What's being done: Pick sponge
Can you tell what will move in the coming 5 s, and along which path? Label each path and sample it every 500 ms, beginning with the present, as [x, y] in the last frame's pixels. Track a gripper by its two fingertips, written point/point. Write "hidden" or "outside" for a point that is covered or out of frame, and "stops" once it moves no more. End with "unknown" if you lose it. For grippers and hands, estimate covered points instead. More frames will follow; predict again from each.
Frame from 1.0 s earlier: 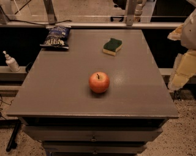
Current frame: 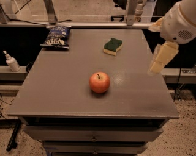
green and yellow sponge: [112, 47] [112, 47] [112, 47] [112, 47] [112, 47] [112, 47] [112, 47] [112, 47] [112, 46] [113, 45] [116, 43]
robot gripper: [150, 74]/[149, 29] [131, 64]/[130, 25] [118, 59]/[120, 25] [114, 56]/[118, 25] [112, 55]/[117, 26] [112, 55]/[117, 28] [111, 56]/[117, 31] [113, 56]/[118, 34] [113, 52]/[116, 36] [115, 50]/[117, 39] [119, 47]/[119, 40]

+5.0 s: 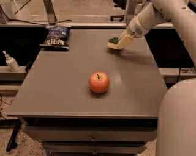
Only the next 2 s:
green and yellow sponge: [116, 43] [117, 39] [114, 34] [108, 28] [102, 23]
robot gripper: [119, 47]/[119, 40] [121, 42]/[120, 36] [118, 36]/[117, 31] [113, 30]/[112, 25] [107, 24]/[107, 19]

